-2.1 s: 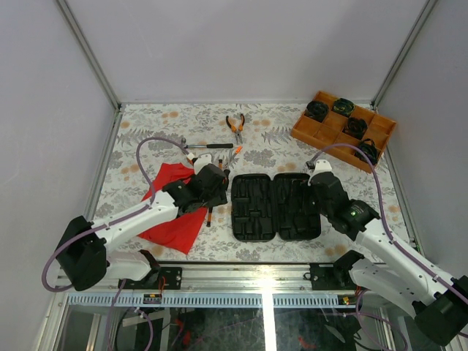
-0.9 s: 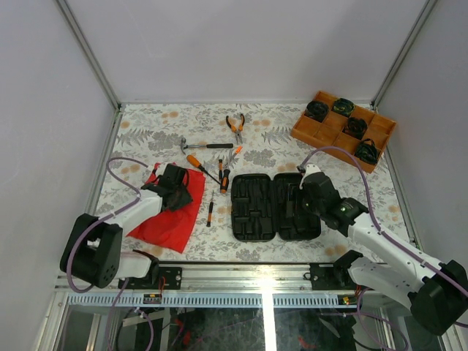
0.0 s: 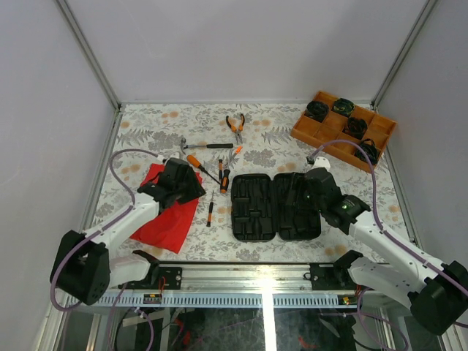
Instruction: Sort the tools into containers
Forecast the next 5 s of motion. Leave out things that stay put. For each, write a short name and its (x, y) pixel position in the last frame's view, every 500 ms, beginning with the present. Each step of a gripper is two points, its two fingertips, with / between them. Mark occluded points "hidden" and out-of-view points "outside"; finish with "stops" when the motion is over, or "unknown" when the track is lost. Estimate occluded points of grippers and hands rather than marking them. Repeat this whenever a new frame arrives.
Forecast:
large black and orange screwdriver: (226, 176) (226, 176) (226, 176) (226, 176) (227, 176) (227, 177) (224, 180) (224, 185) (238, 183) (248, 186) (254, 189)
robot's left gripper: (194, 195)/(203, 191) (211, 181)/(221, 178) (216, 178)/(225, 175) (219, 182)/(227, 180) (221, 182)/(229, 181) (220, 184)/(227, 183) (219, 183)/(225, 183) (219, 192)/(225, 192) (233, 191)/(239, 191) (247, 197)/(252, 197) (250, 199)/(255, 199)
robot's right gripper: (284, 194)/(299, 196) (283, 195)/(299, 196) (283, 196)/(299, 197) (282, 193)/(297, 193) (282, 193)/(297, 193) (282, 193)/(297, 193) (282, 194)/(297, 194) (278, 189)/(295, 190) (262, 178)/(275, 185) (250, 178)/(256, 186) (250, 184)/(252, 187)

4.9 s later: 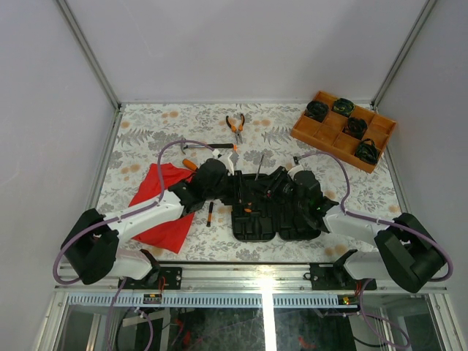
large black and orange screwdriver: (254, 189) (257, 189) (268, 181) (267, 189) (265, 197) (262, 198) (259, 195) (258, 192) (254, 185) (247, 175) (244, 173)
robot's left gripper: (250, 199)/(255, 199) (250, 196)/(260, 196) (238, 191)/(249, 190) (230, 191)/(241, 191) (229, 192)/(241, 192) (237, 198)/(249, 200) (248, 208)/(254, 210) (250, 208)/(251, 208) (246, 201)/(247, 201) (240, 195)/(241, 195) (238, 191)/(239, 192)
robot's right gripper: (249, 184)/(252, 187) (252, 183)/(255, 186) (264, 178)/(268, 178) (262, 191)/(265, 185) (260, 208)/(259, 201) (259, 200)/(257, 194) (257, 197)/(254, 191) (257, 196)/(254, 190) (259, 200)/(257, 180) (265, 202)/(274, 185) (273, 180)/(285, 174)

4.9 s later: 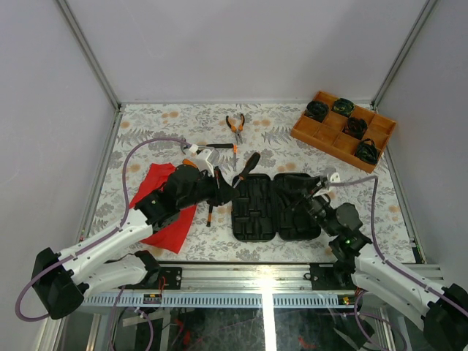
large black and orange screwdriver: (244, 173) (244, 175) (243, 177) (242, 178) (251, 183) (272, 196) (283, 203) stops
robot's left gripper: (238, 192)/(239, 192) (237, 193)/(238, 193) (236, 196)/(237, 196) (236, 198)/(237, 198) (227, 193)/(238, 194) (215, 194)/(232, 193) (212, 199)/(228, 198) (211, 211)/(226, 209) (216, 213)/(232, 211) (223, 217)/(238, 216) (234, 224)/(246, 224)
robot's right gripper: (273, 184)/(285, 176) (263, 164)/(271, 170) (249, 162)/(252, 171) (243, 164)/(244, 168) (251, 167)/(253, 171) (271, 180)/(278, 182) (280, 188)/(288, 189) (278, 191)/(285, 191) stops

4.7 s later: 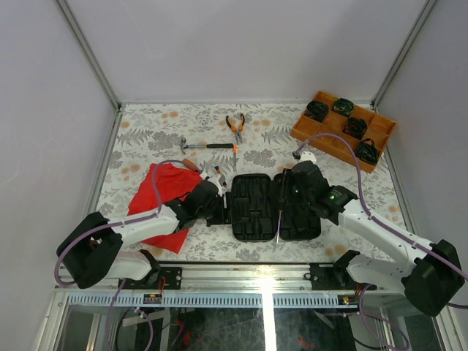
large black and orange screwdriver: (282, 204) (281, 203) (279, 201) (274, 195) (269, 191) (269, 191) (269, 192) (271, 192) stops
robot's left gripper: (229, 220)/(241, 219) (236, 224)/(248, 225) (233, 207)/(246, 209) (225, 197)/(239, 197) (227, 198)/(240, 197) (227, 199)/(240, 199) (228, 199)/(237, 199) (234, 196)/(238, 196) (236, 194)/(239, 194) (236, 193)/(239, 193) (234, 191)/(237, 191)
robot's right gripper: (276, 192)/(284, 193) (275, 191)/(283, 192) (274, 188)/(282, 188) (269, 182)/(277, 182) (263, 180)/(271, 180) (264, 182)/(271, 182) (263, 183)/(270, 183) (265, 185)/(272, 185) (266, 183)/(276, 182) (268, 176)/(280, 175) (278, 186)/(288, 186)

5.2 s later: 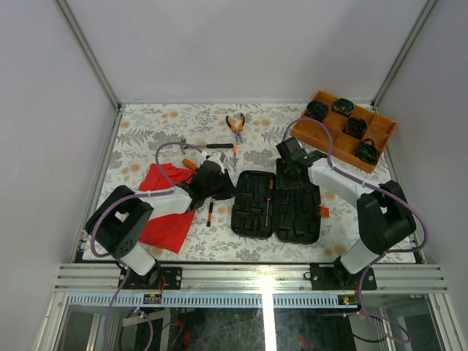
robot's left gripper: (234, 191)/(236, 190) (235, 190)/(236, 190) (236, 190)/(236, 190) (233, 193)/(237, 192) (226, 190)/(234, 189) (222, 184)/(231, 182) (224, 186)/(234, 184) stops
robot's right gripper: (280, 188)/(288, 188) (279, 180)/(283, 180) (280, 169)/(286, 169) (276, 185)/(284, 185) (278, 190)/(282, 190) (281, 188)/(282, 188) (280, 185)/(281, 184) (276, 170)/(285, 164) (279, 152)/(290, 153) (281, 181)/(292, 182) (278, 187)/(285, 187)

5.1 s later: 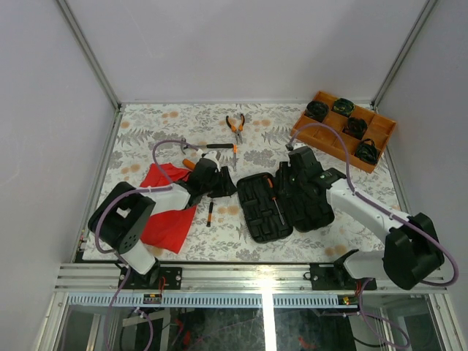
large black and orange screwdriver: (274, 196) (277, 195) (277, 195) (277, 195) (277, 195) (277, 195) (277, 195) (277, 195) (276, 195) (273, 199) (269, 206)
open black tool case: (284, 203) (287, 202) (287, 202) (287, 202) (287, 202) (287, 202) (287, 202) (287, 202) (286, 203) (284, 206) (279, 212)
robot's left gripper: (225, 189)/(235, 188) (230, 191)/(240, 190) (234, 189)/(243, 188) (236, 189)/(244, 188) (236, 189)/(244, 188) (237, 189)/(243, 189) (242, 190)/(245, 190) (242, 190)/(245, 190) (242, 190)/(245, 190) (235, 192)/(238, 192) (221, 181)/(236, 178)
robot's right gripper: (277, 188)/(284, 188) (271, 187)/(277, 186) (271, 189)/(276, 188) (272, 188)/(276, 188) (274, 189)/(276, 189) (274, 190)/(276, 190) (275, 193)/(277, 192) (275, 195)/(276, 194) (275, 195)/(277, 194) (268, 198)/(270, 198) (263, 204)/(271, 202)

